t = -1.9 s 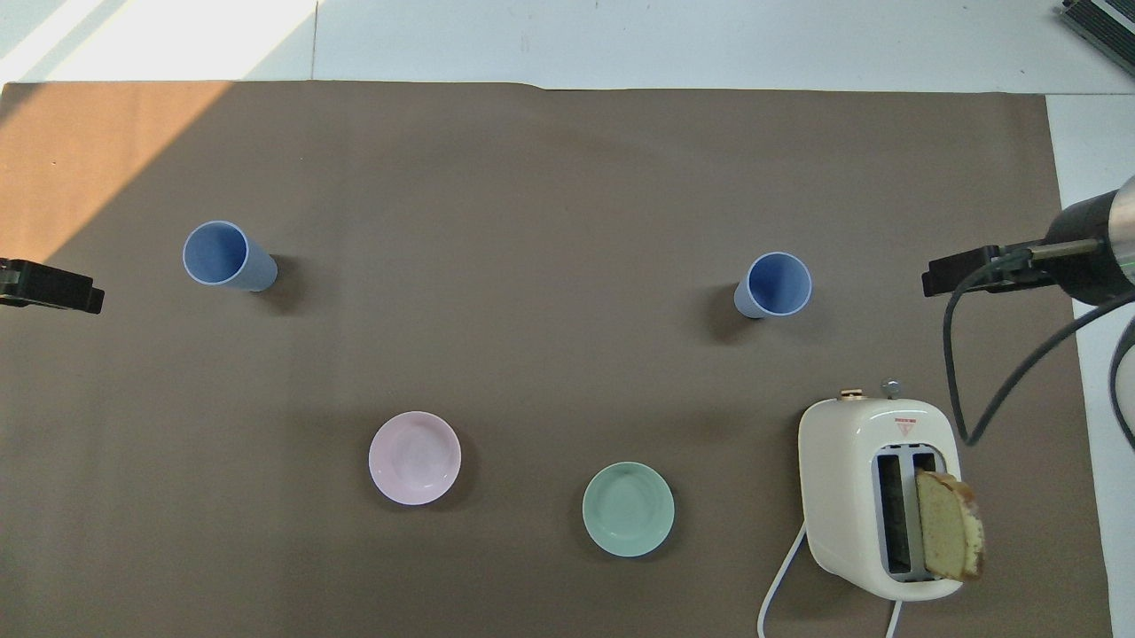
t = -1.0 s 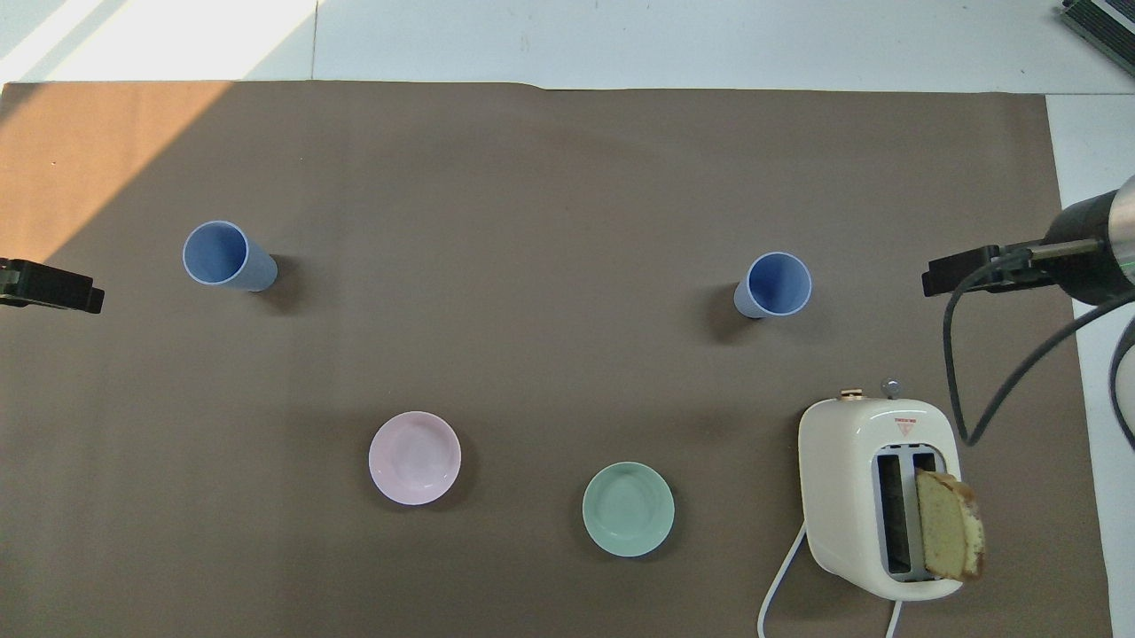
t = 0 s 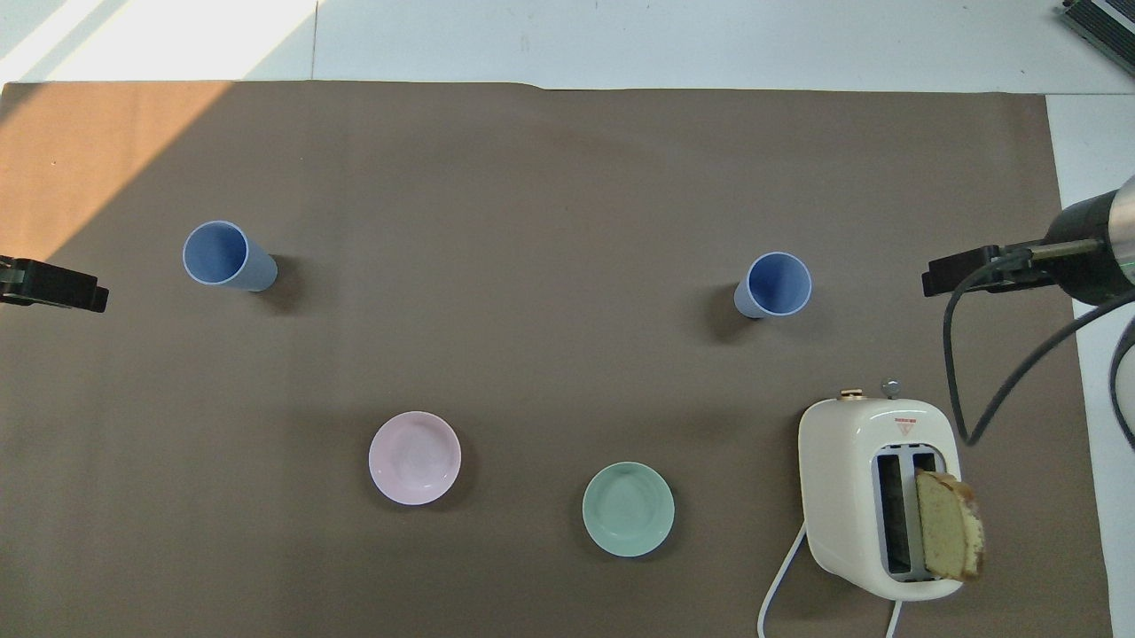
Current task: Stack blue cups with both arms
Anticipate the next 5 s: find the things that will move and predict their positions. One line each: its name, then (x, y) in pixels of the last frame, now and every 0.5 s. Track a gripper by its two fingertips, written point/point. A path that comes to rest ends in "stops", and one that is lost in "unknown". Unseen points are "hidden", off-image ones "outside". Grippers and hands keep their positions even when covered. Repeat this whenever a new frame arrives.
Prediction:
robot's left gripper: (96, 299)/outside (98, 299)/(1, 288) (98, 298)/(1, 287) (98, 296)/(0, 286) (97, 293)/outside (96, 282)/outside (113, 256)/(18, 245) (149, 239)/(64, 231) (181, 250)/(105, 242) (201, 253)/(131, 249) (216, 253)/(154, 251)

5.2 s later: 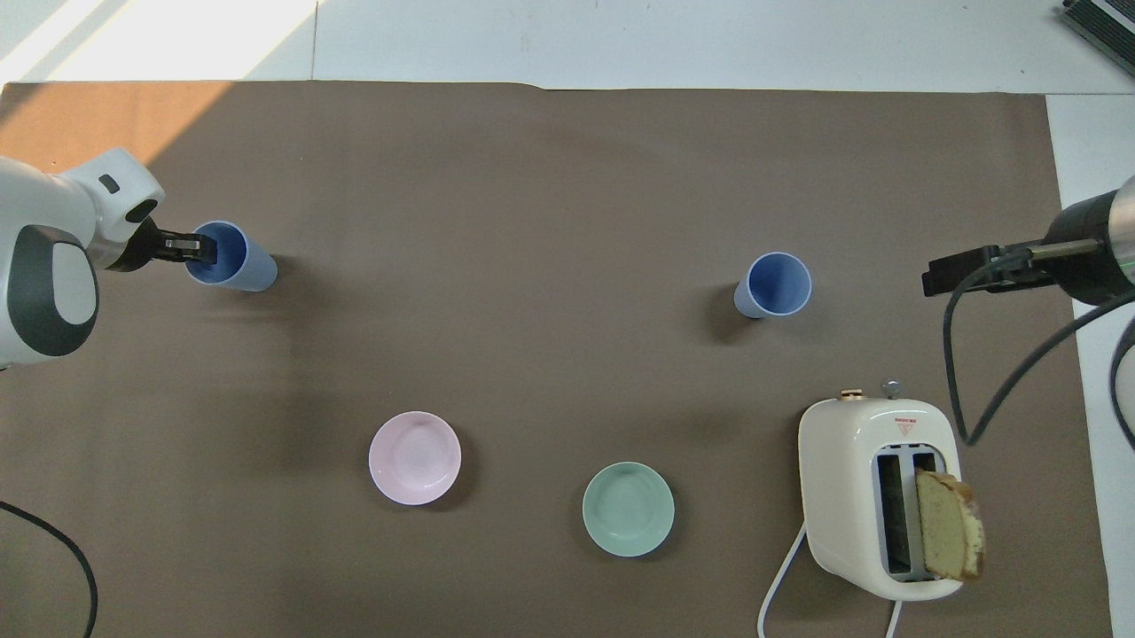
blue cup: (229, 257) (243, 253) (369, 254) (481, 291) (498, 310) stops
robot's left gripper: (211, 255)/(172, 253) (212, 252)/(209, 252) (344, 255)/(340, 256) (469, 301)/(465, 301) (487, 302)/(452, 308) (416, 274)/(346, 283) (241, 261)/(158, 259) (151, 280)/(59, 278) (93, 284)/outside (85, 293)/outside (87, 298)/outside
robot's right gripper: (1021, 278)/(930, 285) (1021, 278)/(930, 285) (1021, 278)/(930, 285) (1021, 278)/(930, 285) (1021, 278)/(930, 285) (1021, 278)/(930, 285) (1022, 278)/(931, 285) (1014, 295)/(928, 298) (914, 283)/(844, 286) (860, 278)/(797, 283) (830, 287)/(795, 290)

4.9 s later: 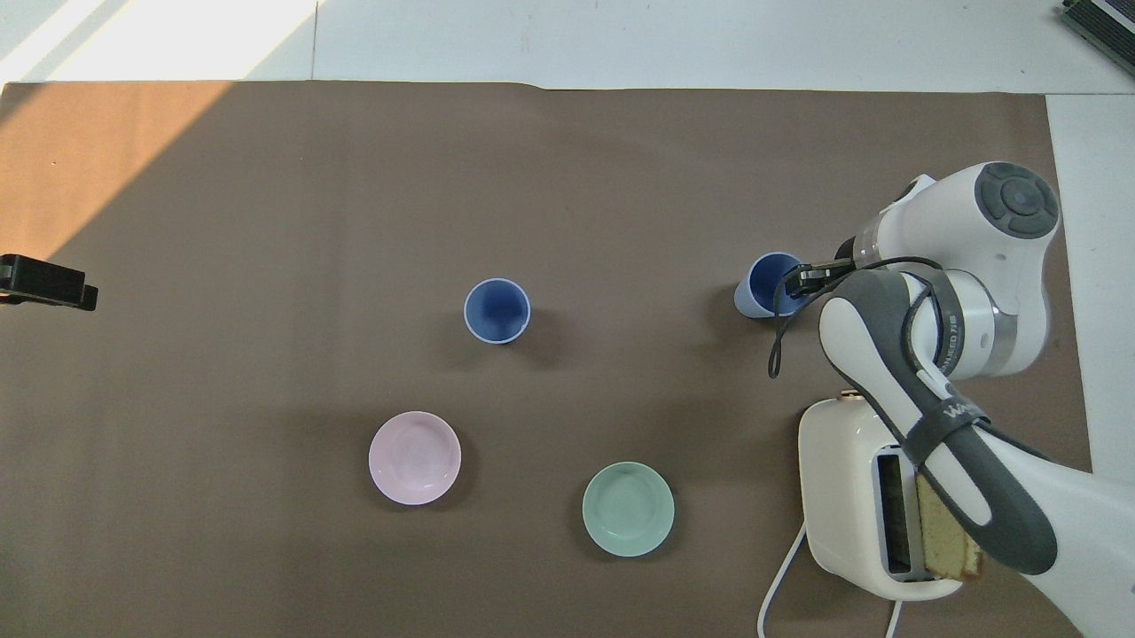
blue cup: (773, 285) (777, 280) (727, 255) (615, 267) (534, 291) (496, 302) stops
robot's right gripper: (842, 285)/(792, 290) (804, 282)/(800, 282) (765, 253)/(761, 253) (636, 278)/(632, 278) (560, 304)/(555, 304) (542, 302)/(537, 302) (528, 309)/(523, 309) (568, 291)/(515, 290) (794, 219)/(711, 223) (977, 240)/(880, 240) (1007, 260)/(912, 262)

